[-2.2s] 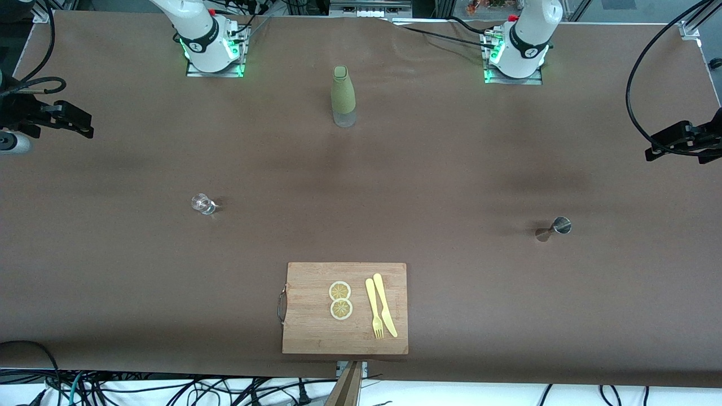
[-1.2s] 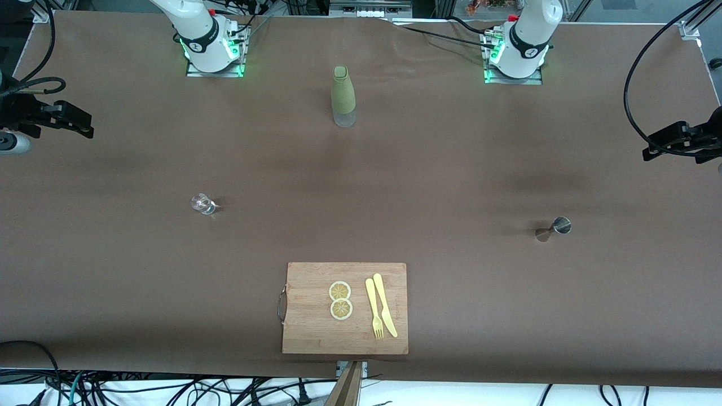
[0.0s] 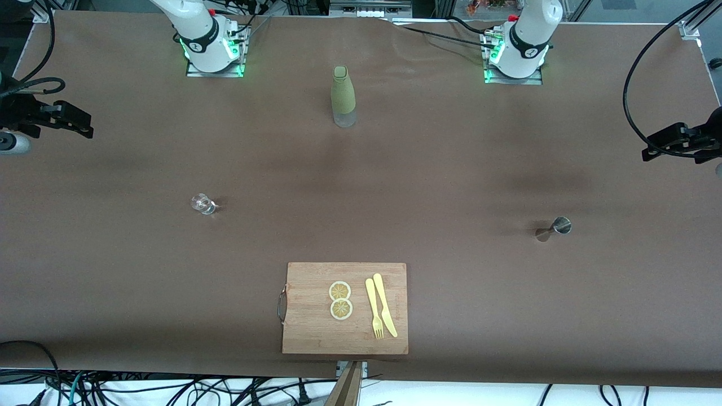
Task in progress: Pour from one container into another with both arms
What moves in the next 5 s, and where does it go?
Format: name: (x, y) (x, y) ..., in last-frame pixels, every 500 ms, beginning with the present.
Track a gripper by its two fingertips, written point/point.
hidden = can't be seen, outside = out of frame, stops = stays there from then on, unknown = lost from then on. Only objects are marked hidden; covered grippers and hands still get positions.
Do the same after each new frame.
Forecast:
robot's left gripper: (645, 156)/(694, 158) (645, 156)/(694, 158) (643, 157)/(692, 159) (643, 157)/(691, 159) (642, 157)/(690, 159) (642, 157)/(690, 159) (642, 157)/(690, 159) (642, 157)/(690, 159) (641, 158)/(689, 161) (656, 171)/(698, 189) (654, 189)/(675, 217)
robot's right gripper: (40, 133)/(88, 134) (39, 134)/(88, 134) (41, 135)/(89, 136) (39, 135)/(87, 136) (39, 135)/(87, 136) (39, 135)/(87, 136) (39, 135)/(87, 136) (39, 135)/(87, 136) (39, 135)/(87, 136) (45, 142)/(92, 143) (52, 151)/(98, 145)

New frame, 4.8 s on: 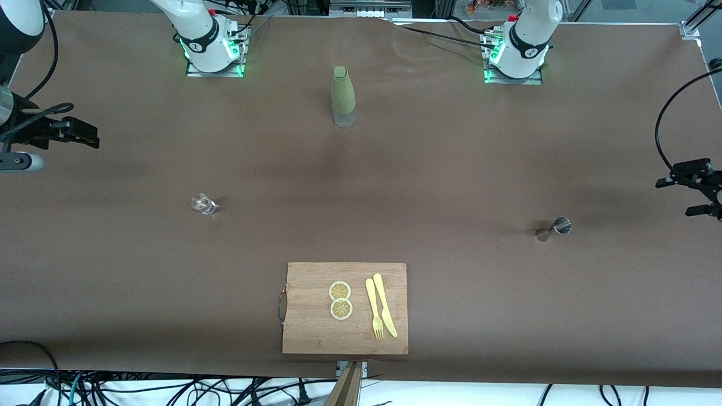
metal jigger: (554, 229) (554, 229) (554, 229) (554, 229) (554, 229) (554, 229) (554, 229) (554, 229) (554, 231) (555, 232) (539, 236)
robot's left gripper: (658, 185)/(686, 211) (625, 200)/(635, 230) (591, 211)/(596, 242) (571, 218)/(576, 248) (558, 220)/(563, 250) (553, 220)/(557, 249) (549, 223)/(553, 247) (547, 228)/(549, 242) (546, 231)/(547, 239) (547, 231)/(548, 238) (553, 237)/(554, 244)
robot's right gripper: (48, 145)/(95, 144) (60, 177)/(100, 157) (103, 195)/(122, 163) (145, 200)/(153, 168) (157, 209)/(162, 177) (173, 217)/(177, 187) (186, 217)/(188, 189) (195, 216)/(197, 188) (205, 215)/(206, 187) (210, 216)/(211, 188) (212, 216)/(213, 188)

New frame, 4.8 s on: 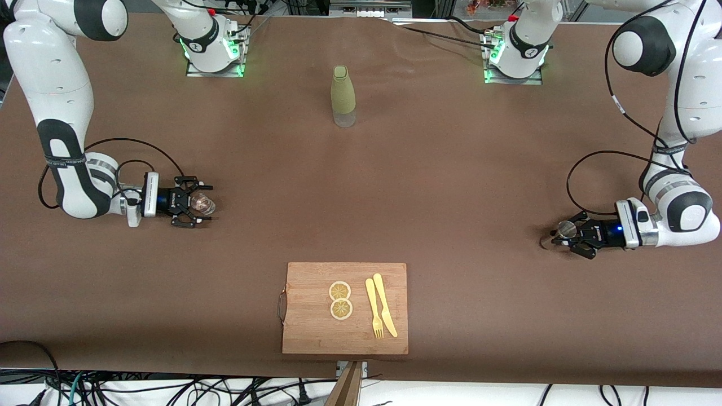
small clear glass cup: (204, 204) (204, 204) (204, 203) (203, 201) (201, 204) (204, 213) (220, 225) (236, 233) (252, 238) (269, 240) (282, 240)
metal jigger: (558, 235) (498, 239) (438, 244) (381, 238) (350, 230) (332, 224) (323, 220) (317, 219) (314, 222) stops
robot's left gripper: (551, 235)/(552, 242) (524, 243)/(524, 250) (440, 245)/(440, 252) (378, 237)/(378, 244) (348, 228)/(349, 235) (335, 224)/(336, 231) (328, 220)/(330, 227) (322, 216)/(324, 223) (318, 220)/(320, 226) stops
robot's right gripper: (211, 216)/(212, 188) (213, 216)/(214, 188) (217, 212)/(217, 192) (219, 209)/(219, 194) (220, 210)/(220, 200) (224, 219)/(224, 209) (241, 230)/(241, 220) (256, 240)/(256, 229) (272, 242)/(272, 231) (286, 245)/(287, 235) (302, 244)/(303, 234)

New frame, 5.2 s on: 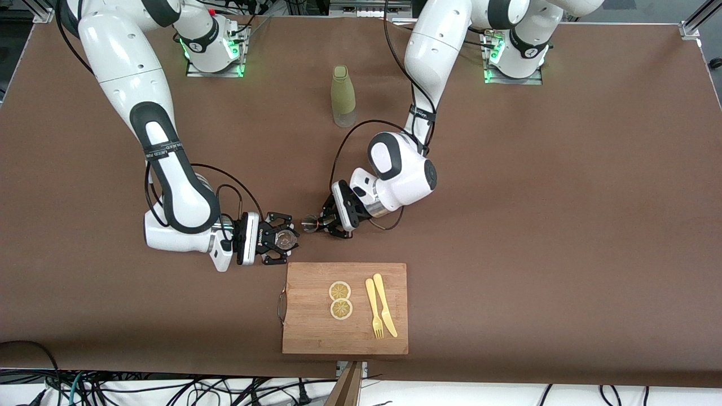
small clear glass cup: (285, 239) (284, 237) (282, 235) (282, 233) (283, 228) (285, 226) stops
robot's right gripper: (302, 244)/(303, 234) (299, 242)/(300, 232) (296, 240)/(297, 230) (297, 238)/(298, 228) (297, 231)/(297, 221) (300, 228)/(299, 219) stops

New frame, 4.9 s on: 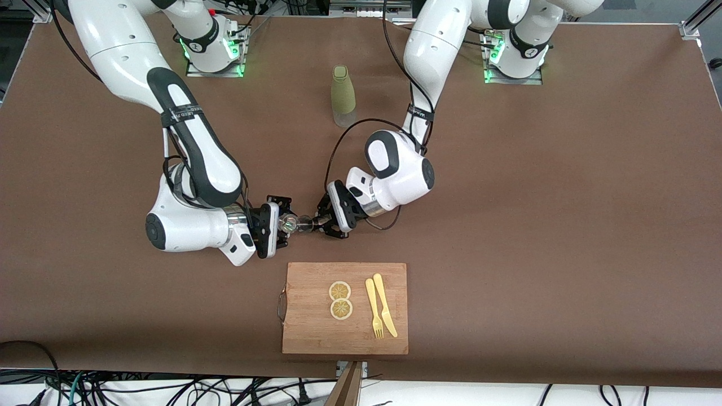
small clear glass cup: (288, 223) (288, 223) (289, 223) (290, 223) (291, 222) (292, 223) (292, 223) (290, 224) (278, 227) (254, 232) (230, 232)
metal jigger: (303, 226) (303, 226) (303, 226) (303, 226) (303, 226) (303, 226) (303, 226) (304, 226) (310, 230) (357, 235) (442, 221)
robot's left gripper: (311, 222)/(313, 229) (311, 222)/(313, 229) (311, 222)/(313, 229) (311, 222)/(313, 229) (311, 222)/(314, 229) (312, 223)/(314, 229) (312, 223)/(314, 229) (312, 223)/(314, 230) (314, 225)/(316, 232) (351, 235)/(352, 243) (431, 219)/(429, 226)
robot's right gripper: (297, 225)/(297, 215) (294, 225)/(295, 215) (296, 224)/(297, 214) (298, 223)/(298, 214) (296, 223)/(297, 213) (296, 224)/(297, 214) (296, 224)/(297, 214) (293, 226)/(294, 216) (290, 229)/(290, 219) (271, 236)/(270, 226) (247, 239)/(247, 229)

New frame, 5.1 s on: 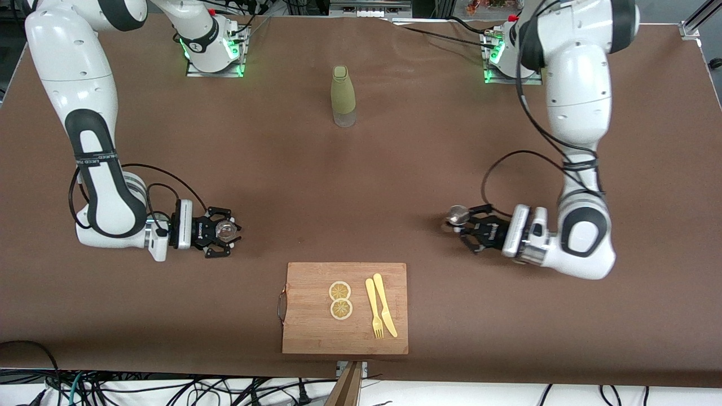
small clear glass cup: (227, 231) (214, 223) (213, 215) stops
metal jigger: (453, 219) (534, 204) (583, 186) stops
robot's left gripper: (444, 216)/(442, 224) (531, 200)/(528, 206) (578, 184)/(576, 190) (574, 190)/(572, 195) (579, 186)/(573, 206) (610, 202)/(606, 228) (676, 213)/(679, 242) outside outside (666, 147)/(713, 168) (614, 122)/(659, 129)
robot's right gripper: (245, 238)/(245, 228) (234, 228)/(234, 219) (232, 221)/(232, 212) (226, 225)/(226, 207) (187, 238)/(190, 210) (130, 247)/(139, 214) (100, 224)/(124, 197) (86, 170)/(125, 162) (75, 142)/(120, 139) (53, 131)/(103, 128) (62, 133)/(110, 133)

